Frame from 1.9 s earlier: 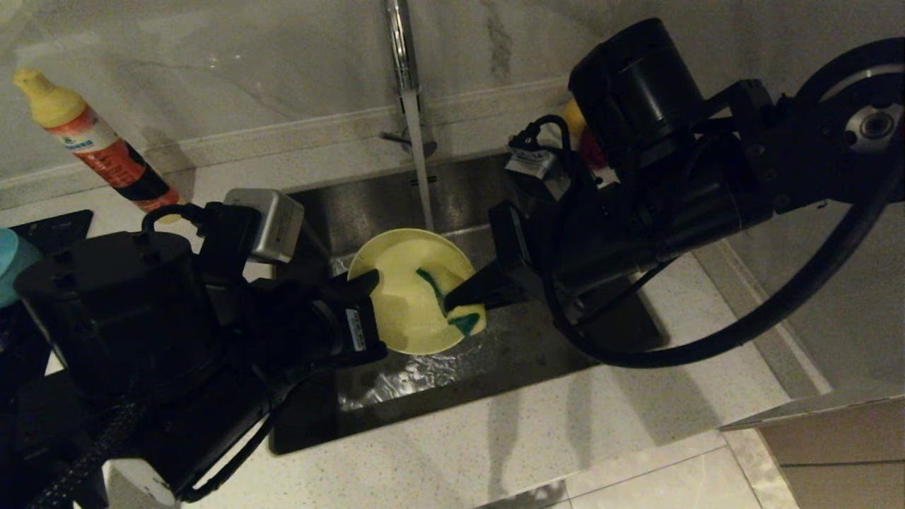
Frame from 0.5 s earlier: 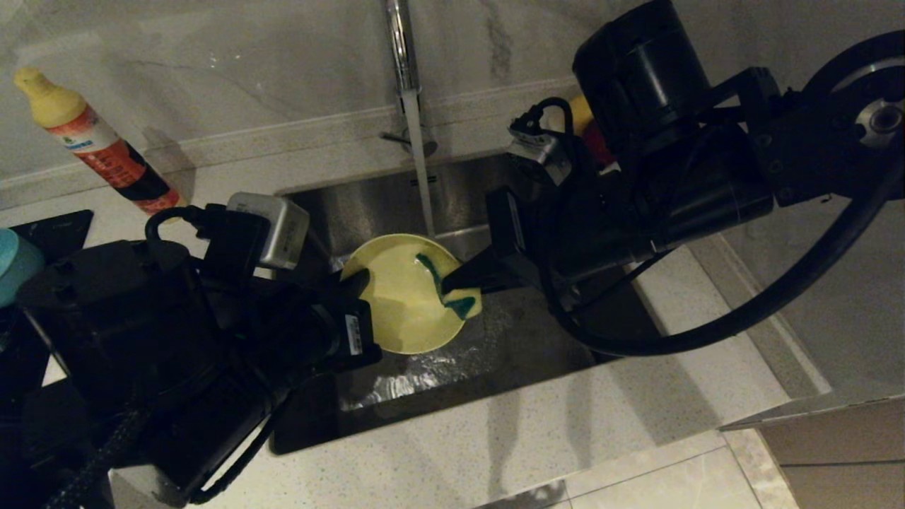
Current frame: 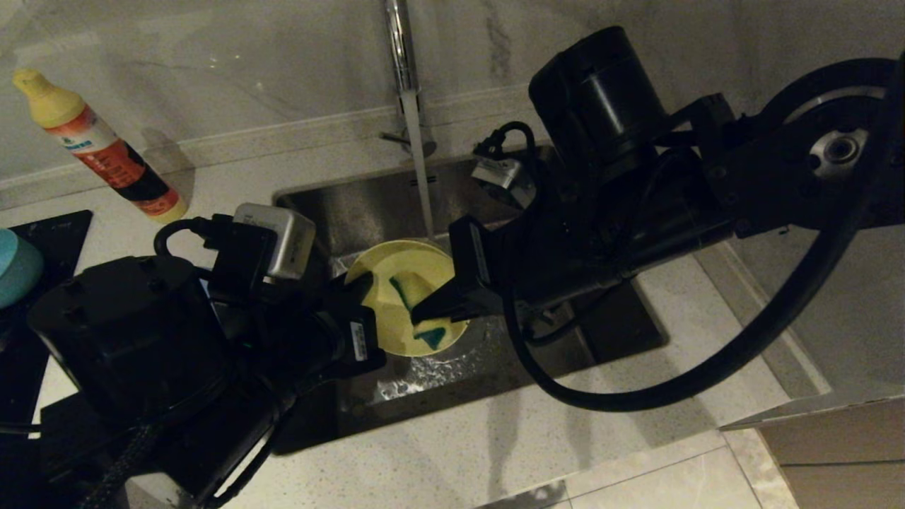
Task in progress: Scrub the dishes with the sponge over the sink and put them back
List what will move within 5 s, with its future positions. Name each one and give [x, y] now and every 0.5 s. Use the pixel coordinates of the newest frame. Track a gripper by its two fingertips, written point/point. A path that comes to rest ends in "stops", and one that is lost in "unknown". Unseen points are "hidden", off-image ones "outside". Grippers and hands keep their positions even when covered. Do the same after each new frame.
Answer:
yellow bowl: [407, 298] [399, 284] [397, 281] [395, 286] [398, 301] [400, 305] [399, 296] [411, 276] [422, 257] [427, 259] [428, 269]
yellow and green sponge: [421, 311] [414, 325] [432, 310] [438, 288] [434, 286] [471, 255] [556, 187] [635, 205] [674, 250] [681, 270] [681, 279]
robot's left gripper: [364, 275]/[365, 275] [356, 259]/[357, 259] [352, 260]/[353, 260] [350, 263]/[351, 263] [354, 284]/[356, 284] [356, 288]/[357, 288] [357, 279]/[358, 279] [365, 276]/[366, 276] [391, 268]/[391, 268] [393, 274]/[394, 273] [397, 292]/[398, 292]
robot's right gripper: [402, 334]/[403, 335] [405, 361]/[406, 361] [424, 339]/[425, 340] [430, 303]/[431, 303] [419, 289]/[421, 290] [434, 271]/[435, 272] [507, 197]/[508, 199] [624, 219]/[625, 220] [670, 269]/[670, 270] [671, 285]/[671, 286] [673, 298]/[674, 299]

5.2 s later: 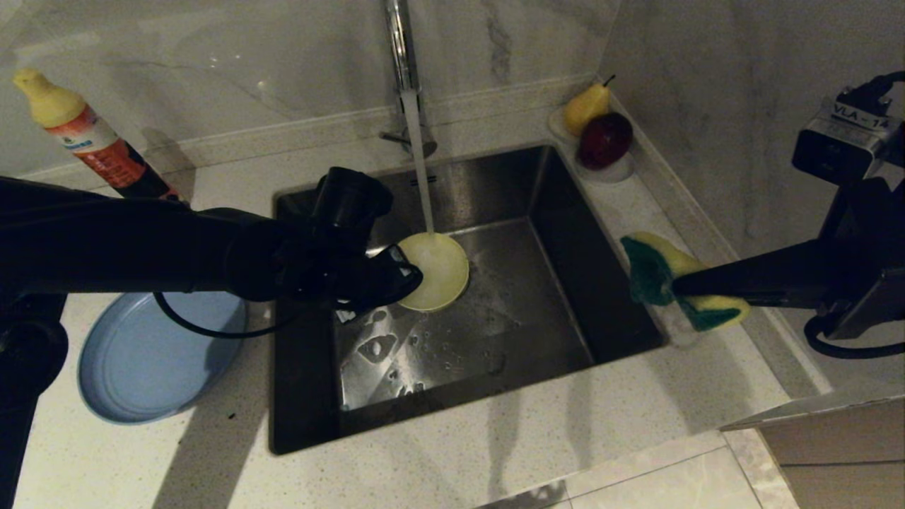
yellow bowl: [428, 271] [399, 251] [370, 231] [344, 201] [342, 188] [343, 200] [321, 191] [294, 184] [209, 184] [83, 215] [10, 272]
yellow and green sponge: [682, 281] [682, 285] [682, 288] [678, 288] [676, 286] [675, 284] [681, 284] [697, 299] [716, 327] [725, 348] [725, 367]
robot's left gripper: [395, 291]/[396, 290] [365, 282]/[366, 281] [329, 247]/[330, 246] [301, 204]/[302, 204] [296, 173]/[297, 173] [303, 184]/[304, 185] [275, 183]/[276, 183] [269, 186]/[270, 185] [175, 205]/[176, 204] [11, 254]/[12, 253] outside
robot's right gripper: [674, 298]/[674, 299] [673, 300]/[674, 301] [673, 309]/[673, 309] [670, 305]/[671, 306] [668, 307]/[668, 308] [667, 303]/[668, 304] [673, 301]/[674, 302] [690, 318]/[690, 319] [711, 349]/[711, 350] [723, 375]/[723, 375] [722, 392]/[722, 392]

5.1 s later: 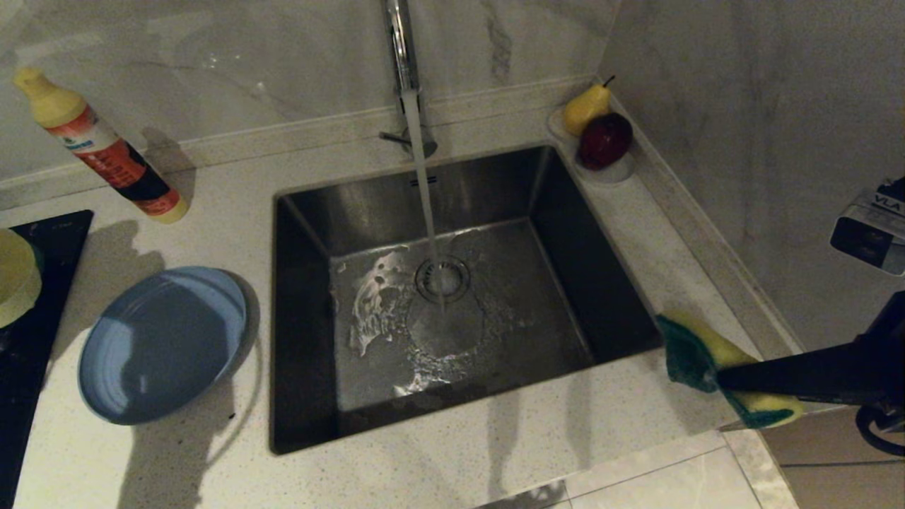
yellow bowl: [0, 280] hidden [0, 362] [0, 371] [0, 373] [0, 372] [0, 372] [0, 372] [0, 372] hidden hidden
yellow and green sponge: [725, 369] [719, 369] [725, 366] [734, 365] [730, 366] [724, 368] [717, 370] [708, 374] [705, 380] stops
robot's left gripper: outside outside outside outside outside outside [43, 306]/[48, 302] [58, 369]/[109, 333] [54, 393]/[122, 343] [75, 391]/[140, 339] [89, 373]/[146, 318]
robot's right gripper: [720, 392]/[720, 393] [713, 392]/[713, 393] [719, 389]/[719, 389] [728, 389]/[728, 389] [726, 391]/[727, 392] [722, 392]/[722, 393] [711, 391]/[711, 391] [703, 397]/[703, 398] [699, 404]/[700, 404] stops

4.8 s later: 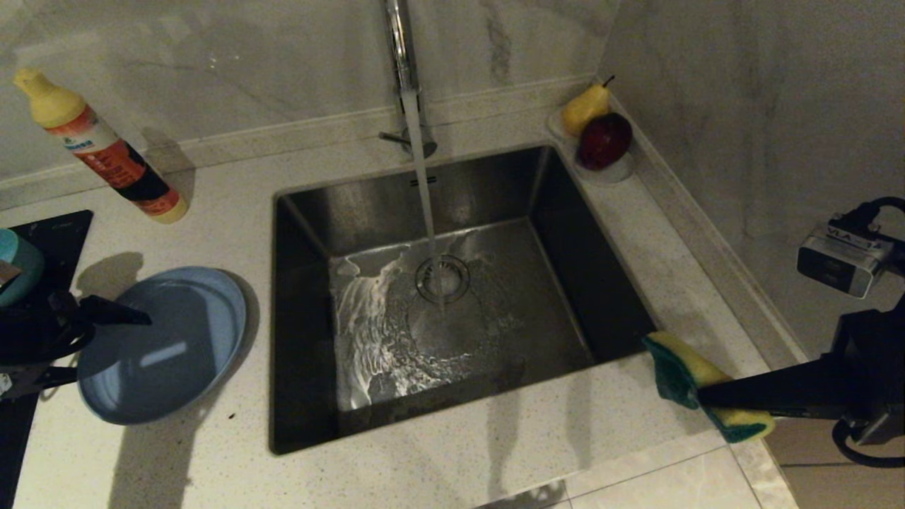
yellow and green sponge: [706, 386] [702, 388] [699, 389] [696, 390] [693, 387] [689, 385] [687, 383] [693, 382] [699, 382] [700, 384] [692, 385]
blue plate: [163, 345] [165, 343] [168, 342] [169, 332] [169, 307] [168, 281] [219, 235] [328, 225] [400, 240] [434, 256] [392, 250]
robot's left gripper: [87, 375]/[145, 320] [89, 371]/[147, 316] [94, 381]/[151, 326] [107, 369]/[139, 338] [121, 360]/[122, 359] [97, 331]/[98, 331] [142, 275]/[143, 274] [261, 254]/[261, 253] [340, 260]/[341, 259] [377, 271]/[377, 270] [334, 264]/[335, 263]
robot's right gripper: [700, 409]/[700, 410] [697, 412]/[697, 412] [695, 413]/[695, 413] [691, 413]/[692, 413] [682, 405]/[682, 405] [683, 404]/[684, 405] [682, 407]/[682, 408] [687, 405]/[687, 406] [696, 407]/[696, 407] [694, 408]/[695, 408] [687, 407]/[687, 408]

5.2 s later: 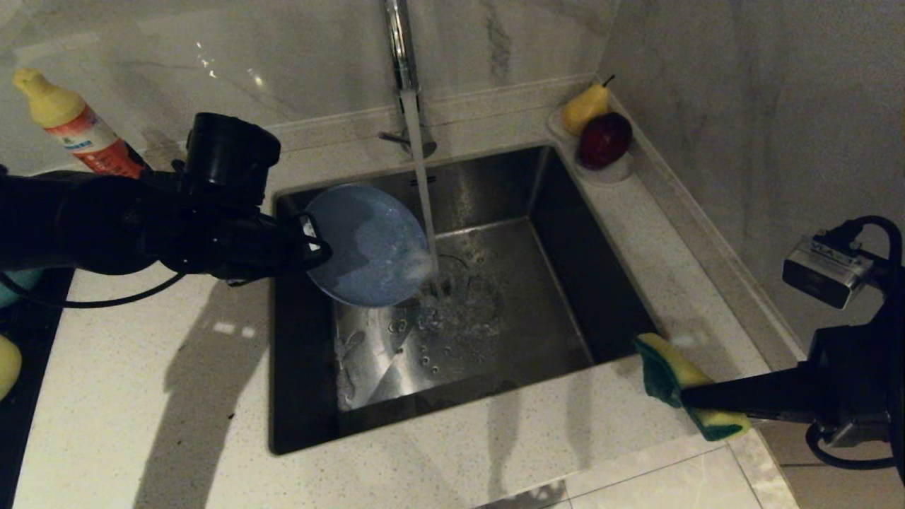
yellow and green sponge: [689, 385] [687, 393] [687, 399] [698, 385] [695, 356] [625, 361] [554, 365] [469, 392] [401, 447] [391, 472] [386, 475]
blue plate: [363, 245] [326, 218] [302, 193] [310, 212] [332, 288] [336, 358] [340, 427] [343, 471] [344, 463] [345, 469] [346, 476]
robot's left gripper: [300, 254]/[301, 254] [239, 206]/[240, 206] [216, 174]/[217, 174] [230, 196]/[231, 196] [232, 292]/[233, 292] [227, 373]/[227, 374] [247, 426]/[248, 426] [260, 446]/[261, 447] [261, 436]/[262, 436] [261, 448]/[262, 448] [262, 459]/[263, 459]
robot's right gripper: [682, 410]/[683, 411] [679, 418]/[679, 419] [682, 423]/[682, 424] [688, 416]/[688, 416] [713, 369]/[713, 369] [720, 404]/[719, 405] [574, 401]/[575, 402] [449, 425]/[450, 426] [378, 485]/[381, 485] [373, 505]/[375, 505] [363, 500]/[364, 500]

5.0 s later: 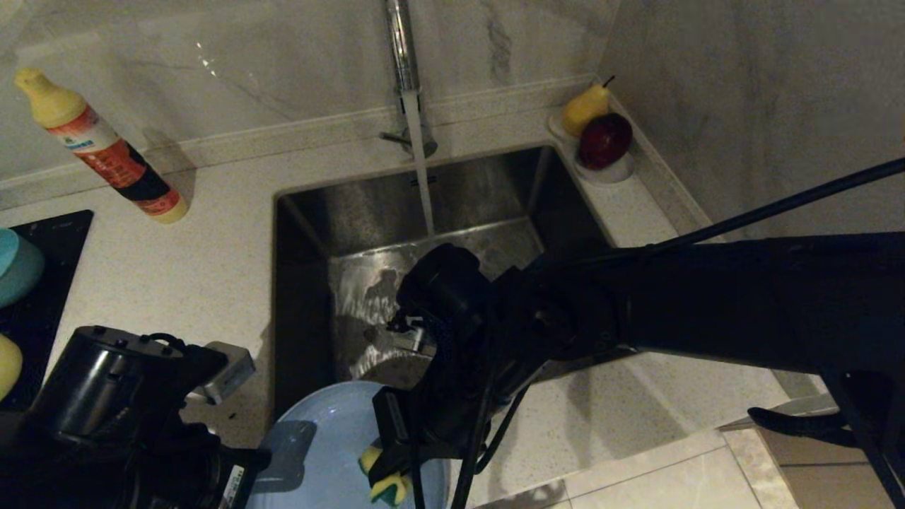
yellow and green sponge: [386, 475] [392, 461] [389, 443] [361, 448] [344, 448] [342, 444] [351, 439] [383, 437] [388, 490] hidden hidden
blue plate: [346, 476] [349, 481] [348, 485] [351, 493] [351, 496] [353, 497] [355, 498] [355, 499] [351, 500] [356, 500] [362, 499]
robot's left gripper: [262, 459]/[263, 459] [266, 464]/[267, 464] [262, 469]/[263, 469] [266, 476]/[267, 476] [266, 479]/[267, 479] [271, 476]/[272, 476] [270, 481]/[270, 481] [266, 484]/[267, 484] [264, 480]/[265, 481] [267, 478]/[268, 478] [276, 474]/[277, 475]
robot's right gripper: [363, 500]/[364, 500] [382, 476]/[384, 476] [380, 454]/[381, 454] [351, 459]/[353, 459] [336, 464]/[338, 464] [322, 462]/[323, 461] [355, 431]/[356, 431] [382, 442]/[383, 442] outside outside outside

